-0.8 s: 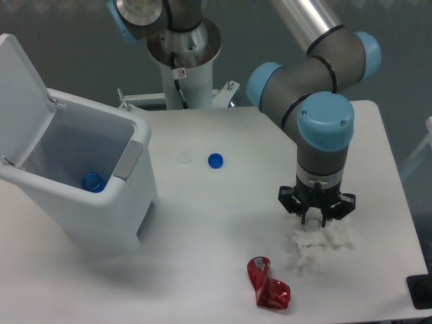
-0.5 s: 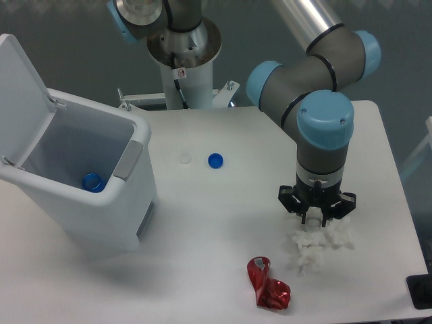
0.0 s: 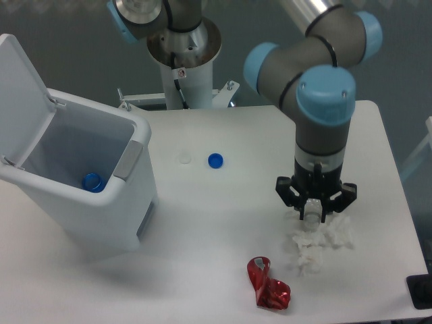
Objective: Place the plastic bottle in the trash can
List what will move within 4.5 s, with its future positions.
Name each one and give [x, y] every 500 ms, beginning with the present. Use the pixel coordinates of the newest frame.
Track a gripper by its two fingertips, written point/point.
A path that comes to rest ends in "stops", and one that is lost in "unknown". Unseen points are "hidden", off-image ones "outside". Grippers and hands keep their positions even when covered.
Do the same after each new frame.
clear plastic bottle: [314, 205] [265, 190] [196, 159] [120, 148] [76, 149] [75, 157] [86, 167] [97, 177] [99, 180] [99, 180]
gripper: [317, 217]/[316, 217] [266, 202]/[266, 202] [201, 183]/[201, 183] [118, 157]/[118, 157] [57, 173]/[54, 173] [63, 176]/[55, 174] [82, 181]/[40, 173] [91, 176]/[32, 163] [224, 184]/[171, 187] [283, 210]/[236, 206]

